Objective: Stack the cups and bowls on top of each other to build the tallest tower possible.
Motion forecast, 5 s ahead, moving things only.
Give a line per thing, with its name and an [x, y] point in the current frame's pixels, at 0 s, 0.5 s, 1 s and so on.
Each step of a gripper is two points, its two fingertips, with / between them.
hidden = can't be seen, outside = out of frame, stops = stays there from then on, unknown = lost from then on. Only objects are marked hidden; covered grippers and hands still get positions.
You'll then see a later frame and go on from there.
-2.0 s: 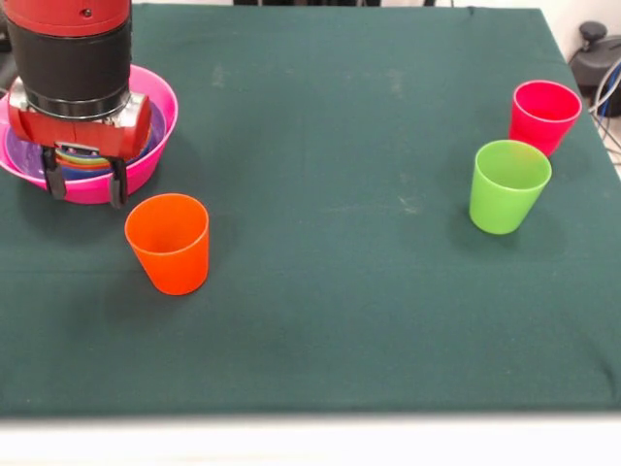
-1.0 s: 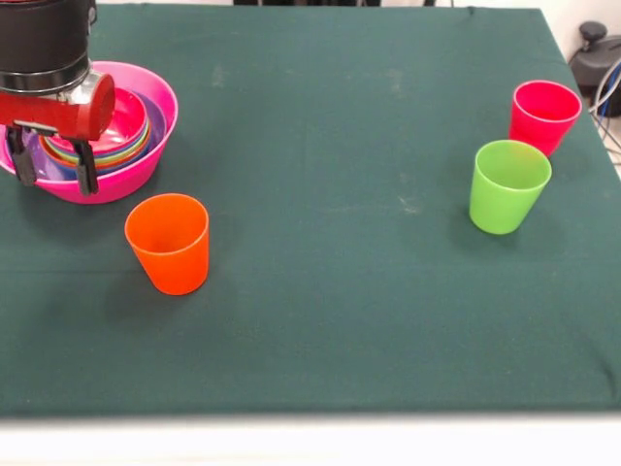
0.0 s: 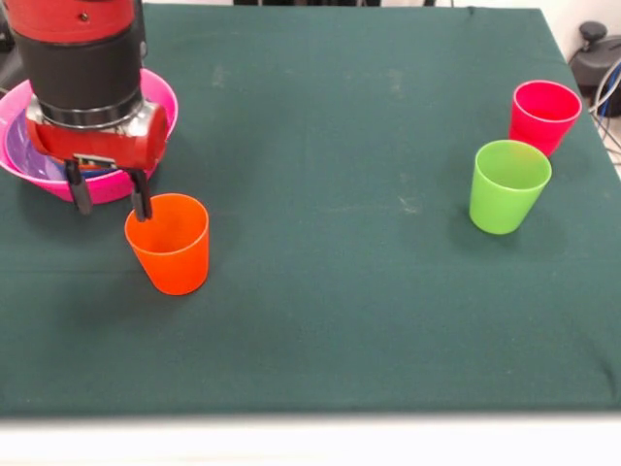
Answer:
orange cup: [169, 242] [169, 243] [205, 254] [200, 288] [176, 238] [116, 157] [77, 103] [101, 71] [142, 65] [152, 60] [134, 58]
gripper: [136, 218]/[93, 211] [171, 235]/[130, 230] [193, 270]/[167, 267] [168, 299]/[168, 299] [146, 252]/[146, 252] [85, 171]/[85, 171] [29, 114]/[29, 114] [72, 83]/[72, 83] [127, 79]/[127, 79] [128, 71]/[128, 71] [106, 67]/[106, 67]

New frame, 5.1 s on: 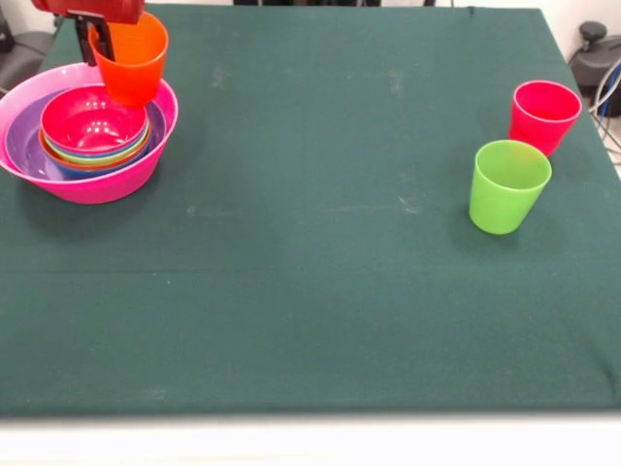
orange cup: [129, 57] [125, 55] [118, 53] [108, 52] [96, 57] [90, 68] [87, 69] [83, 63] [79, 54] [67, 24] [50, 25]
gripper: [105, 67]/[105, 67] [102, 66]/[102, 66] [96, 65]/[96, 65] [85, 62]/[85, 62] [86, 63]/[68, 60] [94, 68]/[56, 62] [80, 72]/[50, 67] [54, 74]/[54, 74] [52, 66]/[52, 66] [40, 27]/[40, 27] [18, 24]/[18, 24]

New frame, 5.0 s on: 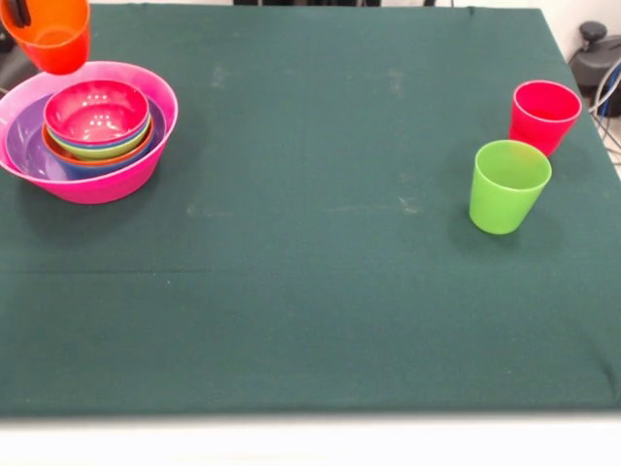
orange cup: [49, 23] [63, 44] [74, 67] [87, 99] [85, 129] [93, 127] [105, 118] [100, 103] [91, 59] [97, 23] [146, 46]
gripper: [18, 24]/[18, 24] [32, 45]/[32, 45] [44, 72]/[44, 72] [60, 102]/[60, 102] [81, 112]/[37, 105] [86, 116]/[46, 110] [71, 114]/[71, 114] [68, 109]/[68, 109] [39, 36]/[39, 36] [57, 8]/[57, 8] [116, 40]/[116, 40]

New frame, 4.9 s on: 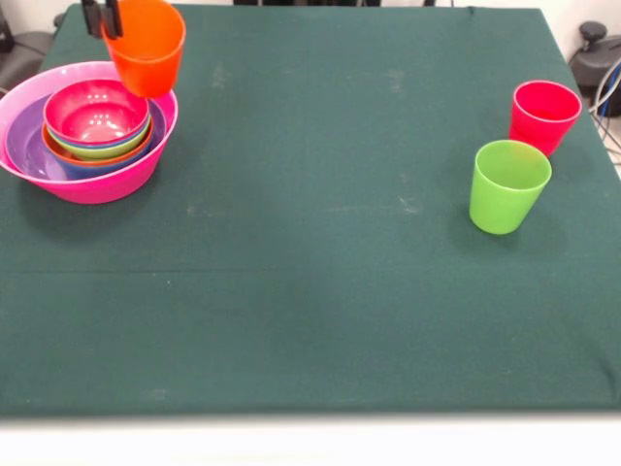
orange cup: [145, 46] [149, 48] [145, 49] [137, 51] [127, 55] [111, 53] [92, 54] [99, 90] [98, 98] stops
gripper: [109, 36]/[109, 36] [118, 41]/[118, 41] [113, 42]/[113, 42] [105, 45]/[105, 45] [97, 49]/[97, 49] [80, 47]/[80, 47] [62, 47]/[62, 47] [66, 48]/[25, 42] [58, 49]/[16, 41] [42, 42]/outside [68, 62]/[16, 52]

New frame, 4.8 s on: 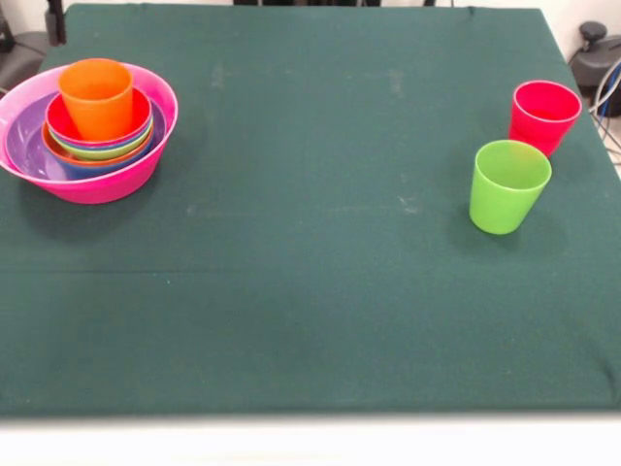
gripper: [51, 41]/[3, 31] [111, 125]/[55, 116] [228, 245]/[172, 239] [361, 273]/[310, 270] [441, 244]/[391, 241] [442, 216]/[387, 213] [467, 122]/[408, 121] [552, 82]/[494, 78] [577, 118]/[522, 113] [520, 171]/[471, 164] [465, 181]/[422, 172]

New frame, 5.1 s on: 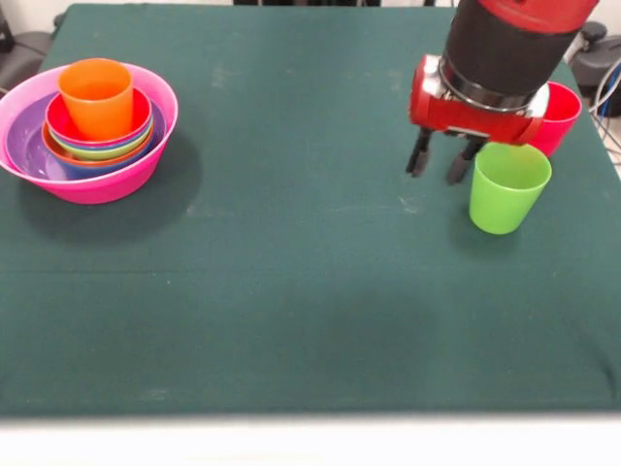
gripper: [455, 186]/[418, 178] [420, 195]/[420, 195] [418, 195]/[378, 185] [421, 161]/[379, 148] [491, 159]/[442, 147] [560, 177]/[511, 168] [569, 185]/[525, 178] [546, 187]/[505, 179] [548, 190]/[507, 181] [553, 194]/[513, 184] [551, 179]/[511, 169]

